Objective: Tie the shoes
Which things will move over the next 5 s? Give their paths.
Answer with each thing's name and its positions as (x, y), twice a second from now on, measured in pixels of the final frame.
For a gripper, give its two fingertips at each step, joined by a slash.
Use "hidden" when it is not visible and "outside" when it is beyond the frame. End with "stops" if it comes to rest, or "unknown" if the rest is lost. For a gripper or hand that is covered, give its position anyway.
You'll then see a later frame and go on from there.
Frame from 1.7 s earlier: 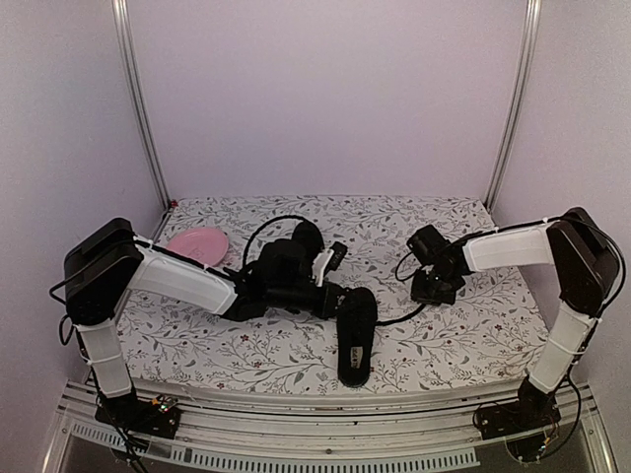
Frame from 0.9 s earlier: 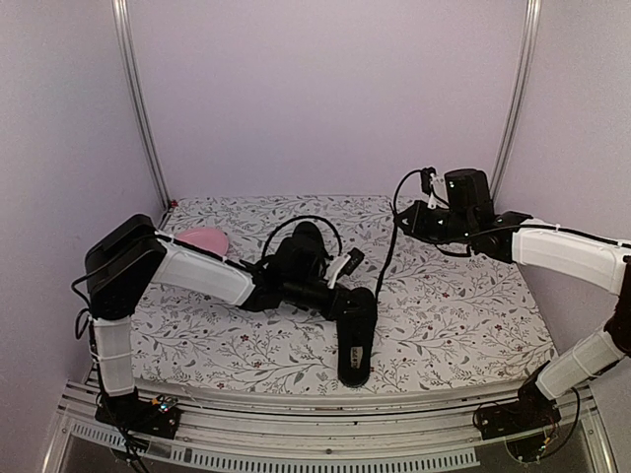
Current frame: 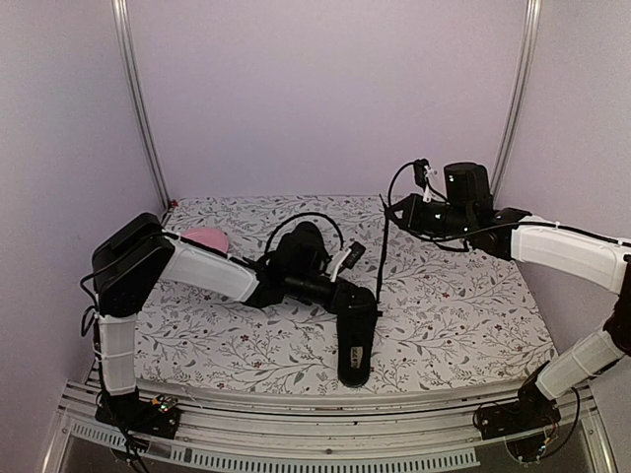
robot's left gripper: (366, 301)/(373, 304) (361, 306)/(371, 313) (362, 314)/(368, 318) (370, 320)/(371, 321) (374, 316)/(375, 317) (376, 310)/(377, 310) (362, 312)/(362, 312) (350, 305)/(350, 305) stops
robot's right gripper: (385, 212)/(386, 212) (390, 216)/(391, 216) (389, 215)/(389, 215) (380, 216)/(380, 217) (371, 220)/(371, 220) (365, 225)/(365, 225) (350, 231)/(350, 231) (327, 233)/(353, 233) (392, 274)/(416, 275) (374, 302)/(387, 295) (343, 305)/(351, 297)

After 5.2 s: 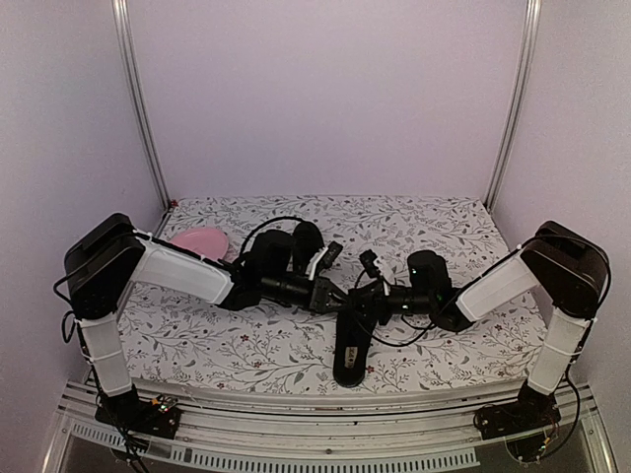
black canvas shoe: (355, 335) (355, 335) (349, 334) (345, 325) stops
robot's left gripper: (352, 303)/(353, 303) (352, 302)/(352, 302) (352, 297)/(352, 297) (357, 292)/(357, 292) (350, 305)/(350, 305) (340, 302)/(340, 302) (339, 302)/(339, 302) (337, 305)/(337, 305) (341, 300)/(341, 300) stops
robot's right gripper: (341, 308)/(351, 297) (344, 296)/(344, 296) (373, 293)/(374, 292) (381, 287)/(381, 287) (367, 322)/(377, 317) (364, 327)/(380, 315) (354, 335)/(365, 322) (355, 311)/(356, 310) (329, 300)/(329, 300) (316, 307)/(316, 306) (325, 310)/(325, 309)

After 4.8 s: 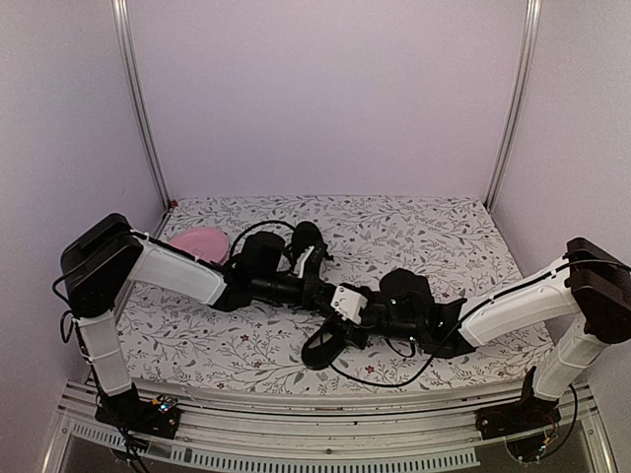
black canvas shoe: (344, 328) (344, 328) (343, 328) (339, 327) (336, 325) (334, 326) stops
robot's left gripper: (341, 300)/(341, 300) (340, 300)/(340, 300) (340, 299)/(340, 299) (334, 299)/(334, 299) (335, 302)/(335, 302) (319, 295)/(328, 296) (301, 326)/(311, 327) (322, 349)/(329, 351) (318, 293)/(329, 293) (323, 303)/(334, 303) (324, 306)/(324, 306)
robot's right gripper: (319, 312)/(319, 311) (327, 314)/(327, 313) (330, 316)/(330, 316) (337, 313)/(337, 312) (334, 307)/(335, 307) (334, 300)/(334, 300) (336, 300)/(336, 300) (339, 314)/(340, 314) (338, 316)/(339, 316) (339, 313)/(339, 313) (335, 311)/(335, 311)

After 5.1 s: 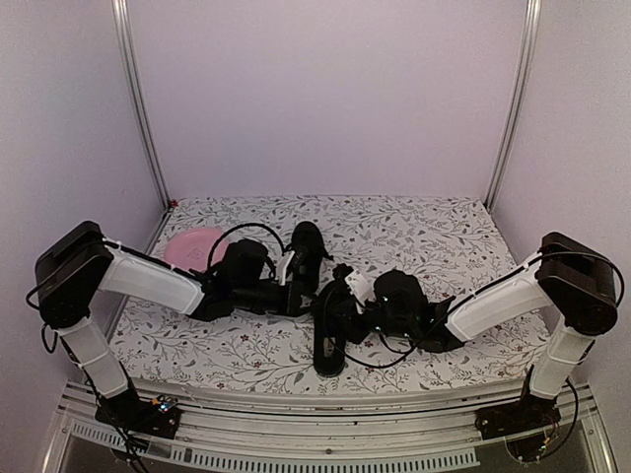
robot's left gripper: (322, 303)/(322, 303) (329, 316)/(329, 316) (318, 310)/(325, 311) (299, 312)/(307, 311) (315, 314)/(323, 314) (325, 314)/(332, 314) (329, 314)/(333, 314) (330, 313)/(334, 313) (327, 307)/(327, 307) (316, 305)/(316, 305) (314, 308)/(314, 308)
robot's right gripper: (330, 310)/(331, 310) (323, 303)/(324, 303) (322, 306)/(322, 306) (323, 308)/(323, 308) (323, 308)/(323, 308) (326, 306)/(326, 306) (325, 300)/(326, 299) (325, 299)/(325, 299) (329, 297)/(331, 295) (340, 305)/(350, 298) (326, 298)/(338, 294)

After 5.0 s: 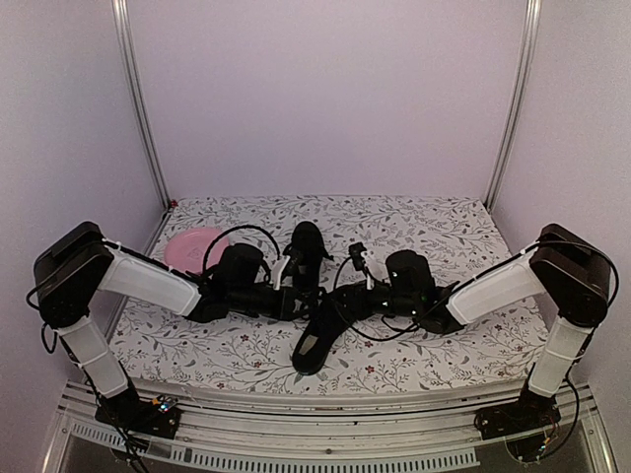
robot's left gripper: (315, 307)/(315, 307) (315, 308)/(315, 308) (316, 307)/(316, 307) (315, 307)/(315, 307) (313, 299)/(313, 299) (312, 304)/(312, 304) (311, 305)/(311, 305) (310, 302)/(310, 302) (309, 299)/(309, 299) (289, 303)/(289, 303) (272, 314)/(272, 314)
robot's right gripper: (326, 299)/(337, 295) (317, 306)/(326, 303) (312, 303)/(317, 301) (317, 304)/(317, 304) (325, 317)/(326, 317) (314, 299)/(321, 296) (309, 301)/(310, 300) (313, 315)/(314, 315) (320, 331)/(320, 331) (321, 324)/(321, 324) (319, 318)/(331, 312)

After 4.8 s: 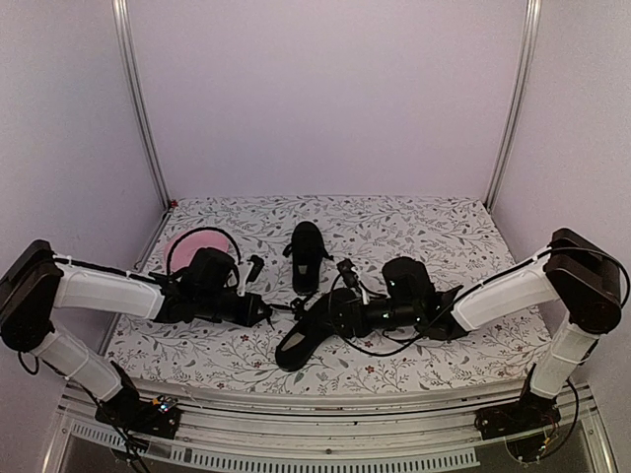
robot's left gripper: (270, 313)/(270, 313) (283, 320)/(283, 320) (293, 331)/(293, 331) (296, 326)/(297, 326) (275, 343)/(291, 342) (299, 355)/(312, 354) (292, 310)/(301, 318) (302, 313)/(309, 320) (291, 304)/(291, 304) (255, 317)/(255, 317) (285, 281)/(285, 281)
robot's right gripper: (318, 323)/(328, 319) (312, 313)/(327, 305) (285, 337)/(297, 327) (289, 339)/(290, 338) (320, 345)/(321, 345) (336, 325)/(336, 325) (348, 321)/(348, 321) (348, 321)/(348, 321) (360, 315)/(361, 315) (404, 321)/(404, 321) (330, 317)/(331, 316)

